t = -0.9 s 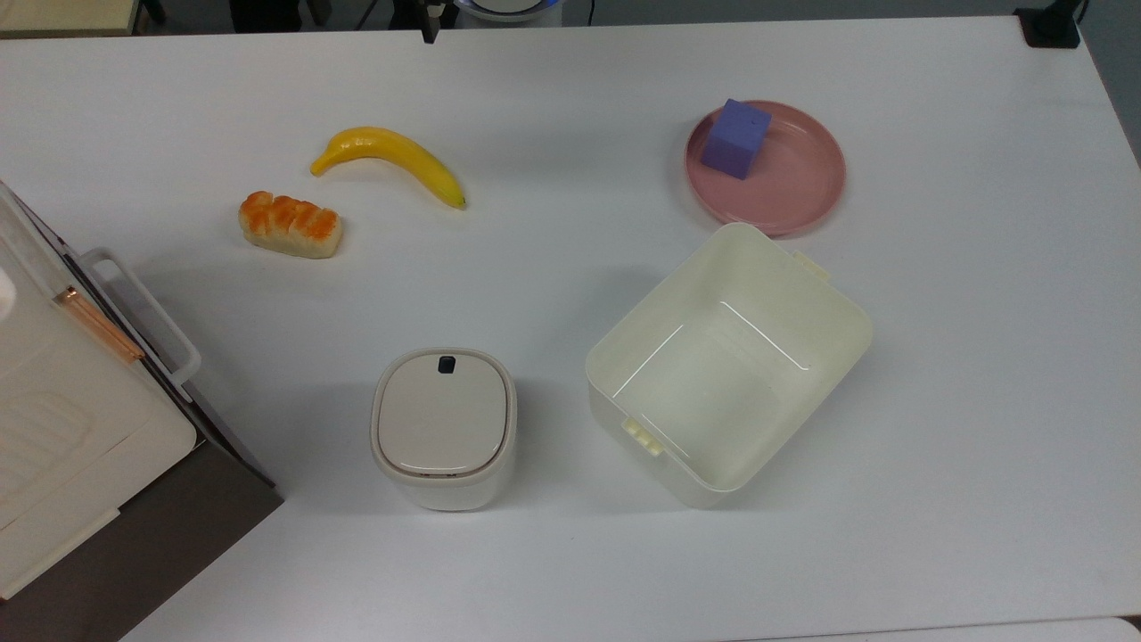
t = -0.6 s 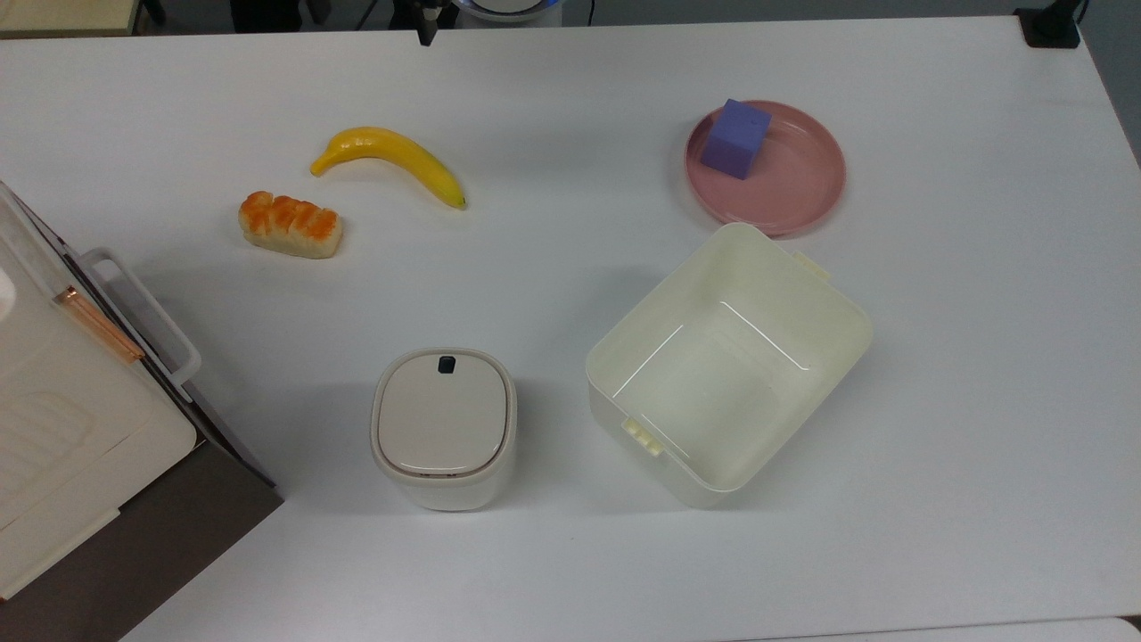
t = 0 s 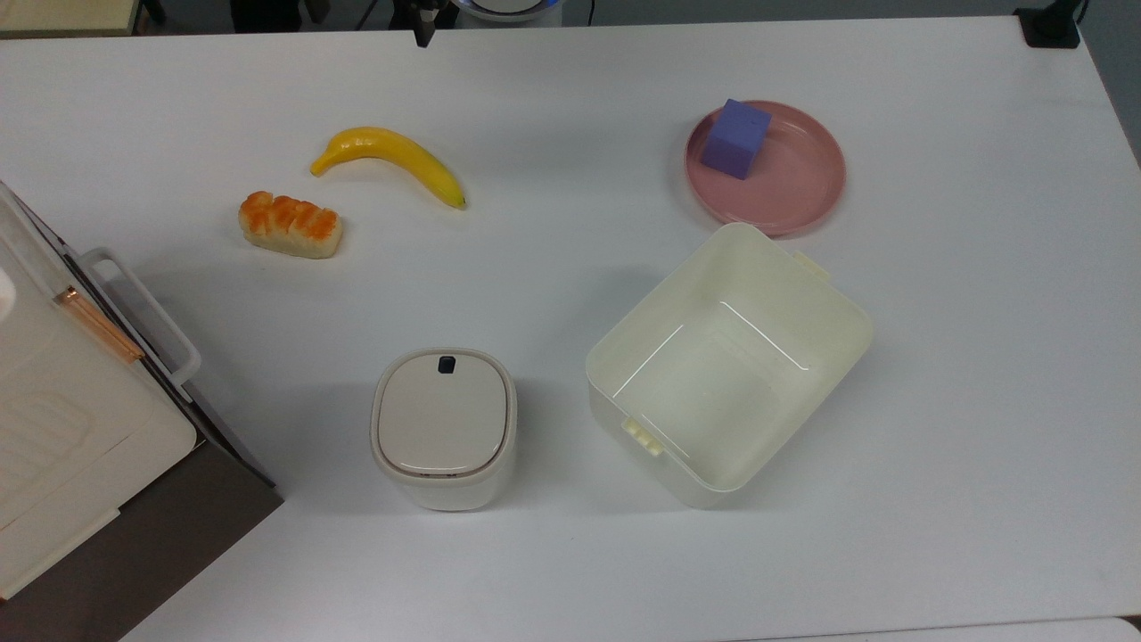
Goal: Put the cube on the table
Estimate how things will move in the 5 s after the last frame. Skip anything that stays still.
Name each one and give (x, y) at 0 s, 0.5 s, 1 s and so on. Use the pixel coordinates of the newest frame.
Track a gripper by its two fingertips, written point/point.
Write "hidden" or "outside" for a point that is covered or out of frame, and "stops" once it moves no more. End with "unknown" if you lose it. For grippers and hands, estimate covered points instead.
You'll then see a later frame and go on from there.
gripper: (326, 20)/(422, 42) (325, 25)/(425, 40) (325, 24)/(422, 44) (359, 48)/(459, 61) (473, 86)/(561, 86) (597, 83)/(668, 66) (684, 55)/(743, 35) (715, 91)/(766, 77) (705, 131)/(756, 121) (707, 137)/(744, 129) (713, 139)/(746, 134)

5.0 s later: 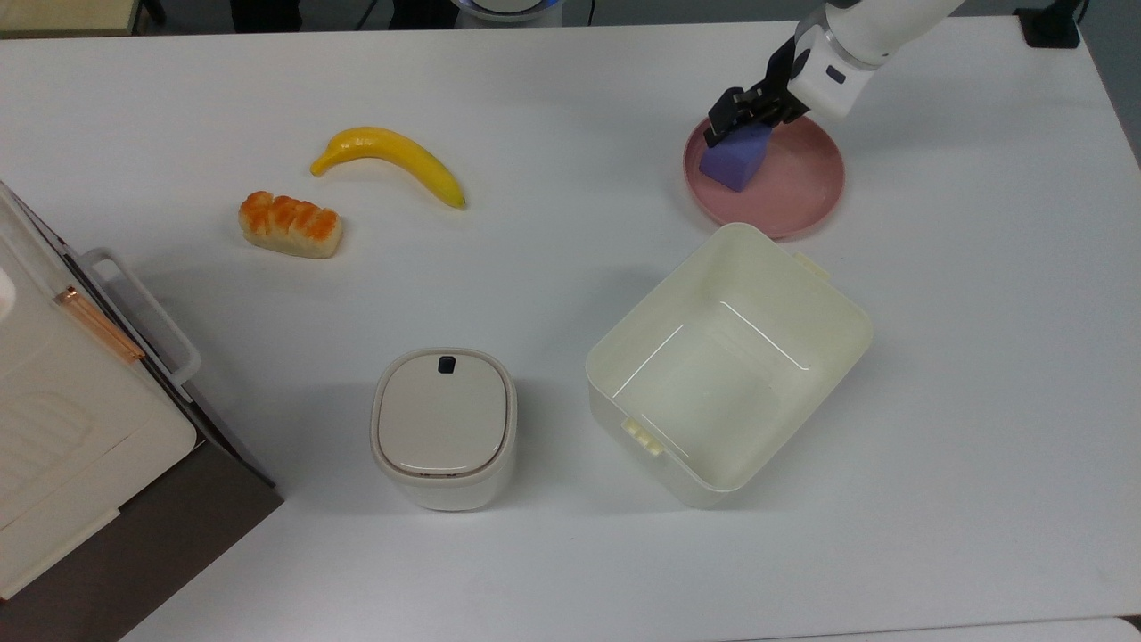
purple cube: (735, 153) (742, 156) (724, 156) (631, 183) (563, 199) stops
gripper: (713, 139)/(745, 134) (721, 140)/(754, 136) (716, 131)/(754, 130) (617, 158)/(661, 166) (518, 175)/(565, 188) (499, 174)/(569, 194) (494, 173)/(569, 194) (380, 133)/(470, 167) (267, 26)/(366, 57) outside (260, 9)/(356, 40)

